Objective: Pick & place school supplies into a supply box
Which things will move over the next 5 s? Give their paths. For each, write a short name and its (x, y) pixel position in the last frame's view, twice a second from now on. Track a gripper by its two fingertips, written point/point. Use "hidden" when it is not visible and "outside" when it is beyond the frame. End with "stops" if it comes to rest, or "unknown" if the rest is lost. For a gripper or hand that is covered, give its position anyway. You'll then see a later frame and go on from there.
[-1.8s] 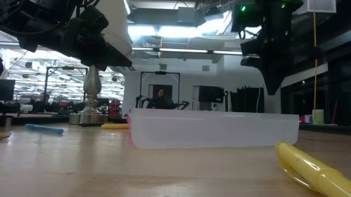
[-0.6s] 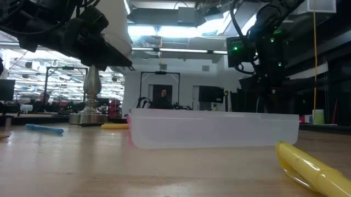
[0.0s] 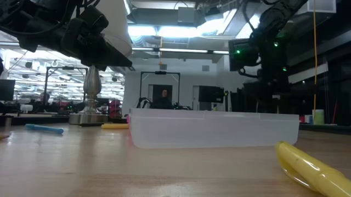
yellow highlighter: hidden hidden hidden hidden (253, 66) (249, 59) (237, 45) (231, 33) (230, 18) (220, 29) (213, 35)
robot's right gripper: (283, 127)/(275, 126) (281, 135)/(272, 133) (271, 134)/(269, 134) (267, 125)/(265, 125) (261, 88)/(259, 88) (250, 58)/(249, 58) (237, 46)/(236, 46) (233, 37)/(232, 37) (232, 22)/(231, 23) (225, 31)/(224, 33) (214, 37)/(212, 38)

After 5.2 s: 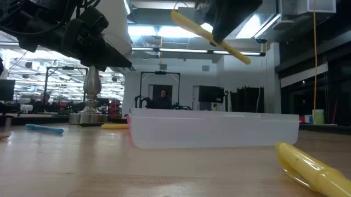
yellow highlighter: (210, 37) (214, 89) hidden hidden hidden hidden hidden hidden hidden hidden hidden
robot's right gripper: (217, 44)/(215, 45) (224, 96)/(223, 97) (222, 113)/(219, 113) (220, 113)/(216, 112) (229, 94)/(224, 95) (225, 60)/(223, 61) (227, 82)/(227, 82) (243, 99)/(246, 99) (250, 104)/(253, 104) (249, 119)/(253, 119) (250, 122)/(253, 122)

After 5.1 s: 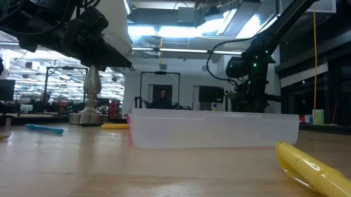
black pen: hidden hidden hidden hidden hidden hidden (240, 75) (238, 58) (230, 49) (218, 66) hidden
robot's right gripper: (250, 122)/(254, 122) (249, 121)/(252, 122) (250, 125)/(253, 125) (250, 130)/(254, 130) (251, 130)/(252, 130) (237, 111)/(238, 111) (225, 76)/(225, 76) (223, 50)/(223, 51) (217, 32)/(217, 33) (201, 71)/(200, 71) (205, 97)/(204, 98)

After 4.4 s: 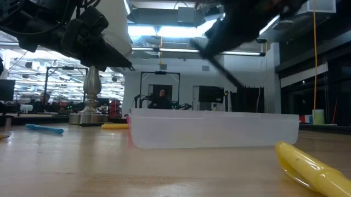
robot's left gripper: (132, 65)/(132, 65) (132, 65)/(132, 65) (132, 65)/(132, 65) (134, 61)/(134, 61) (126, 63)/(126, 62) (129, 85)/(129, 85) (120, 97)/(122, 96) (117, 100)/(120, 101) (112, 118)/(113, 121) (111, 120)/(113, 122) (113, 121)/(114, 122)
robot's right gripper: (205, 57)/(204, 58) (203, 98)/(202, 99) (202, 92)/(198, 93) (186, 78)/(185, 79) (187, 85)/(187, 85) (190, 93)/(190, 93) (191, 93)/(191, 93) (191, 93)/(190, 93) (190, 92)/(190, 93) (192, 95)/(192, 95) (192, 95)/(192, 95)

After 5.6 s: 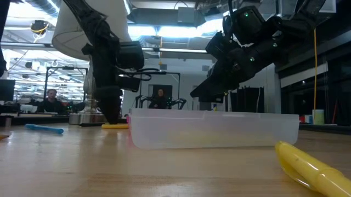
yellow-handled scissors: (123, 126) (123, 126) (128, 119) (136, 99) (140, 83) (152, 61) (157, 40) (160, 54) (172, 62) (170, 50) (168, 49)
robot's left gripper: (111, 130)/(111, 131) (111, 131)/(111, 131) (113, 125)/(113, 125) (125, 102)/(125, 101) (127, 86)/(127, 86) (140, 69)/(140, 68) (145, 51)/(144, 49) (150, 64)/(149, 63) (161, 72)/(161, 70) (155, 61)/(154, 59) (145, 67)/(143, 65)

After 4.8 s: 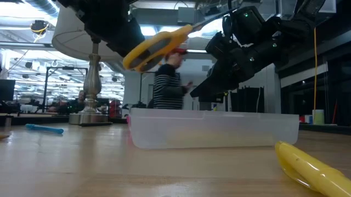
yellow-handled scissors: (168, 43) (167, 57) (180, 94) (190, 100) (193, 105) (193, 105) (184, 132) stops
robot's left gripper: (150, 59)/(148, 57) (148, 72)/(146, 70) (155, 100)/(154, 99) (165, 106)/(162, 106) (164, 109)/(160, 110) (164, 109)/(159, 110) (164, 109)/(159, 110) (164, 102)/(158, 102) (155, 70)/(151, 69) (139, 41)/(139, 41) (112, 52)/(112, 52)
robot's right gripper: (191, 95)/(191, 95) (203, 69)/(202, 69) (216, 25)/(216, 26) (218, 21)/(218, 21) (218, 23)/(218, 23) (219, 24)/(218, 24) (219, 24)/(218, 24) (219, 25)/(219, 26) (220, 27)/(220, 27) (223, 35)/(223, 35) (217, 31)/(217, 32)

